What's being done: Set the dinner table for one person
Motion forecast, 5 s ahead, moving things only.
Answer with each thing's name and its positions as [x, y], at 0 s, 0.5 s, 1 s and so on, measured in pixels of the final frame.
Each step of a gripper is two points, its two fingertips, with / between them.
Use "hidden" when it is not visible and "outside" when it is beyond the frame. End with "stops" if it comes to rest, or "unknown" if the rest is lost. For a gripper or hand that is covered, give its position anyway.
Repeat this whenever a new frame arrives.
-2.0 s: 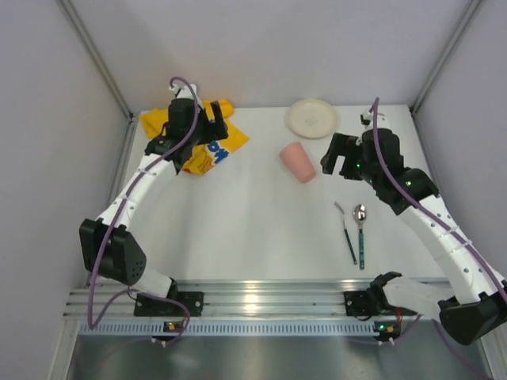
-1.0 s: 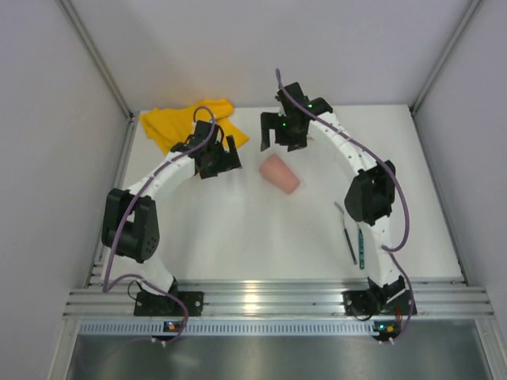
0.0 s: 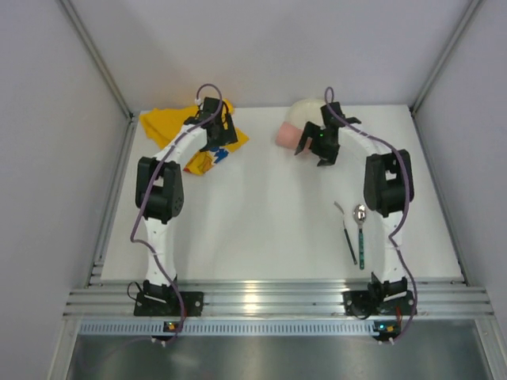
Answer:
yellow Pikachu placemat: [194, 135] [193, 134] [193, 135] [228, 163] [240, 172] [241, 172] [242, 173] [242, 173] [242, 174] [242, 180] [241, 185]
robot's left gripper: [211, 149]/[233, 142] [224, 149]/[242, 146] [230, 152]/[230, 152] [267, 193]/[270, 194] [242, 196]/[264, 197] [180, 209]/[191, 202] [197, 200]/[205, 195] [205, 189]/[207, 188] [205, 192]/[205, 192] [201, 198]/[201, 198] [199, 204]/[199, 204]
robot's right gripper: [295, 155]/[316, 165] [310, 165]/[333, 175] [307, 166]/[331, 177] [291, 182]/[314, 191] [284, 191]/[307, 201] [283, 192]/[306, 200] [287, 194]/[311, 201] [291, 198]/[315, 204] [285, 191]/[308, 199] [282, 190]/[298, 196] [290, 202]/[290, 202]

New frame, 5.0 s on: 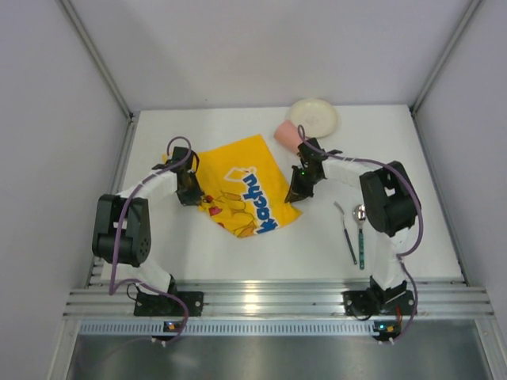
yellow Pikachu placemat: [240, 184] [258, 187] [253, 194] [242, 201] [244, 207] stops
pink cup: [292, 138] [299, 140] [321, 146] [326, 146] [326, 146] [326, 146] [326, 146] [326, 146] [334, 146] [334, 144] [303, 167]
robot's left gripper: [199, 204]/[199, 204] [194, 213]/[194, 213] [169, 223]/[169, 223] [155, 224]/[155, 224] [139, 221]/[165, 208] [156, 193]/[180, 181] [180, 190]/[202, 180] [190, 189]/[211, 178] [194, 192]/[214, 181] [201, 194]/[222, 184] [202, 192]/[222, 182]
robot's right gripper: [288, 201]/[289, 201] [323, 203]/[323, 203] [331, 219]/[331, 219] [321, 229]/[321, 229] [321, 230]/[321, 230] [309, 202]/[330, 202] [297, 137]/[318, 138] [301, 134]/[319, 132] [332, 138]/[336, 137] [345, 138]/[345, 138] [317, 162]/[317, 162]

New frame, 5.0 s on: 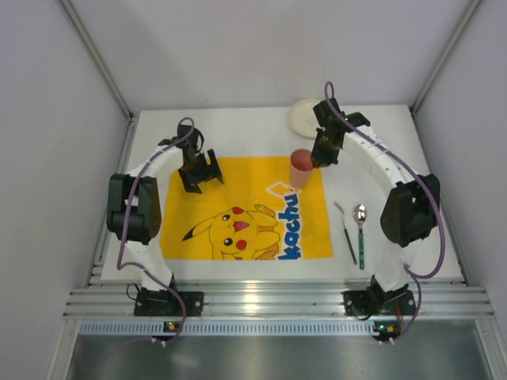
cream plate: [312, 118] [312, 118] [312, 118] [312, 118] [312, 117] [304, 105] [273, 74] [245, 163] [236, 188] [240, 203] [241, 204]
robot's left gripper: [202, 192]/[222, 182] [200, 193]/[221, 184] [199, 193]/[220, 184] [197, 182]/[219, 173] [196, 184]/[217, 174] [195, 185]/[217, 175] [165, 173]/[189, 161] [124, 188]/[147, 171] [126, 193]/[149, 175] [129, 194]/[151, 176] [135, 195]/[157, 178]
robot's right gripper: [316, 166]/[316, 166] [298, 161]/[316, 166] [311, 124]/[334, 133] [325, 126]/[340, 139] [328, 128]/[330, 130] [328, 122]/[328, 122] [290, 82]/[290, 82] [275, 162]/[275, 162] [260, 180]/[261, 180] [261, 192]/[267, 190] [240, 190]/[258, 183]

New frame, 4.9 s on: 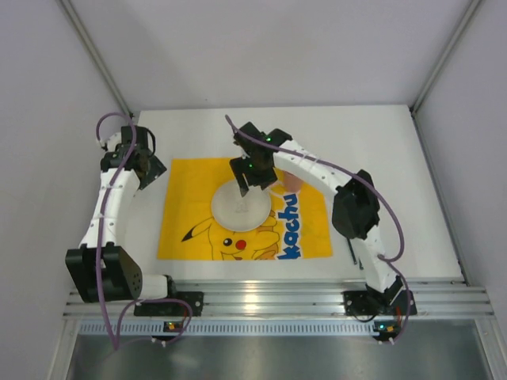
green-handled fork: [346, 232] [346, 232] [346, 232] [346, 230] [345, 219] [335, 179] [317, 178] [306, 175] [244, 180] [193, 192] [195, 205]
robot's left gripper: [133, 194]/[155, 176] [152, 204]/[174, 188] [178, 195]/[202, 182] [170, 202]/[195, 189] [172, 195]/[199, 183] [236, 174]/[259, 171] [298, 175]/[323, 184] [308, 178]/[309, 178] [272, 180]/[275, 180] [192, 191]/[195, 191] [195, 204]/[198, 204]
robot's right gripper: [243, 194]/[261, 188] [303, 184]/[326, 181] [334, 216]/[351, 217] [335, 221]/[348, 222] [343, 220]/[343, 220] [334, 158]/[334, 158] [310, 167]/[310, 167] [309, 163]/[309, 163] [302, 144]/[318, 158] [314, 165]/[330, 177] [316, 175]/[333, 186]

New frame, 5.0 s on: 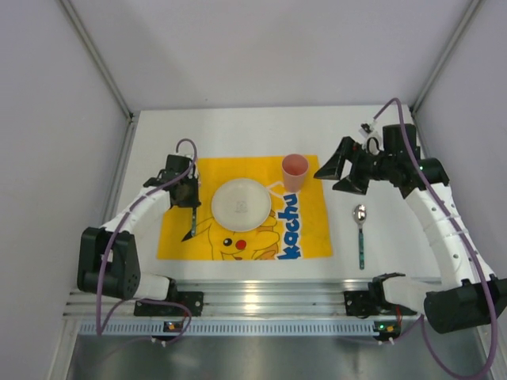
green-handled spoon: [360, 235] [360, 235] [360, 235] [359, 234] [348, 225] [326, 209] [304, 220] [301, 218] stops
robot's left gripper: [195, 204]/[198, 204] [189, 208]/[201, 207] [179, 185]/[198, 181] [183, 195]/[200, 190] [178, 197]/[196, 192] [177, 199]/[196, 192] [171, 202]/[194, 195] [170, 201]/[193, 195] [172, 202]/[194, 195] [170, 202]/[196, 194] [162, 200]/[190, 194]
robot's right gripper: [316, 175]/[333, 186] [319, 178]/[338, 188] [349, 220]/[376, 230] [351, 230]/[366, 235] [356, 231]/[357, 231] [326, 206]/[327, 206] [303, 218]/[304, 218] [296, 213]/[306, 213] [303, 209]/[319, 209] [307, 190]/[336, 187] [341, 235]/[365, 233]

